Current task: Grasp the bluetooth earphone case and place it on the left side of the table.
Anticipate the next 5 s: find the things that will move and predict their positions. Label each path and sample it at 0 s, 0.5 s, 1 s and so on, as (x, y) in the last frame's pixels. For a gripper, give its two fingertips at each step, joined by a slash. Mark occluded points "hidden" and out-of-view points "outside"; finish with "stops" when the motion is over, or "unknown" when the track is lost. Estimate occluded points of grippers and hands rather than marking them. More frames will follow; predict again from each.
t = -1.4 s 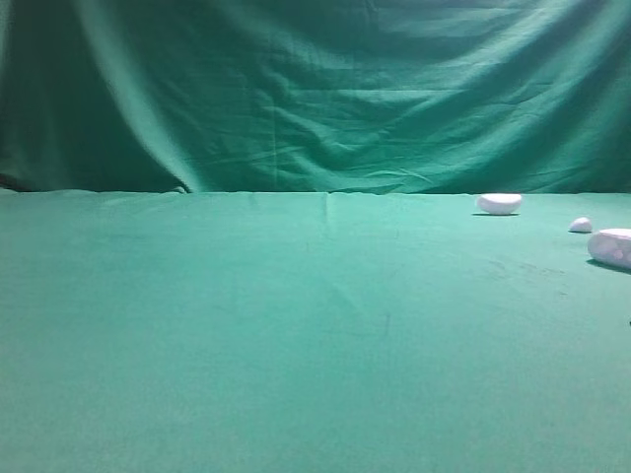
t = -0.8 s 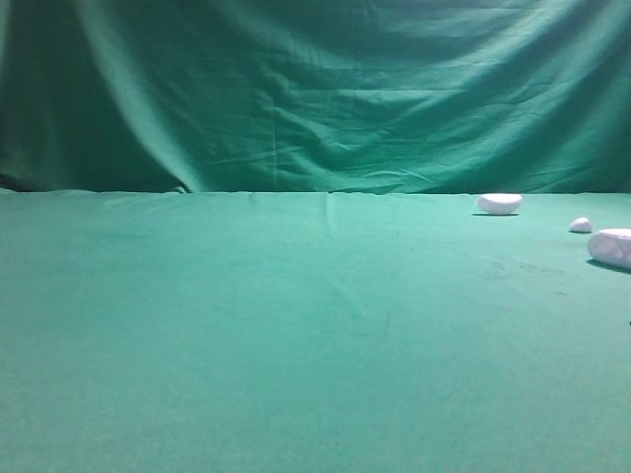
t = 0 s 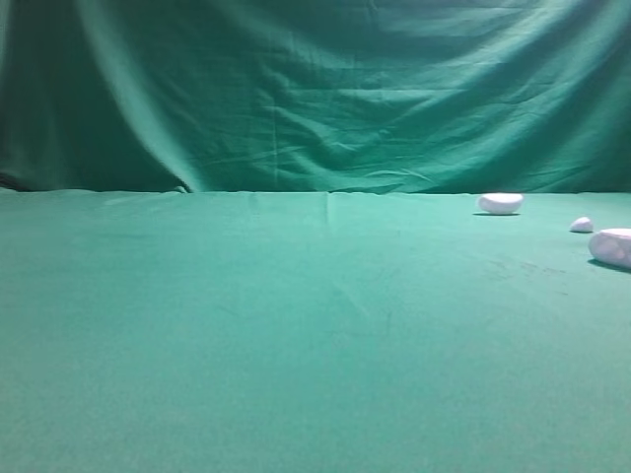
white earphone case: (613, 247) (613, 247) (613, 247) (613, 247) (613, 247) (612, 232) (517, 189) (231, 178) (29, 192) (14, 242) (15, 243)
black robot gripper: outside outside outside (612, 228)/(629, 219) (600, 260)/(629, 247) (591, 252)/(629, 237) (490, 202)/(541, 190) (198, 187)/(259, 176) (0, 191)/(61, 183) (0, 196)/(50, 194) (0, 118)/(58, 123)

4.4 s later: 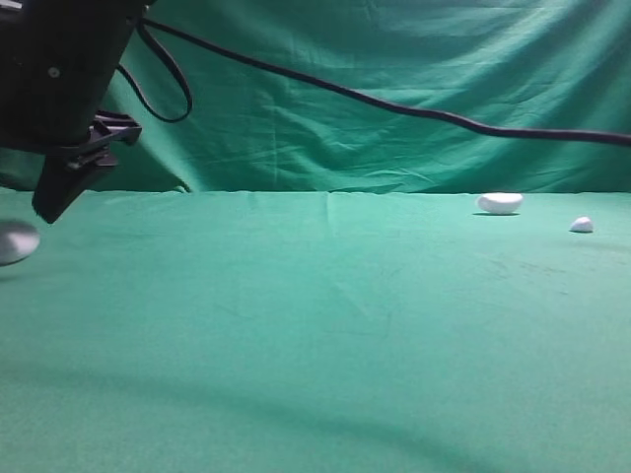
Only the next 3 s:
black robot gripper: (0, 225)/(47, 221) (0, 122)/(58, 127) outside outside outside outside outside

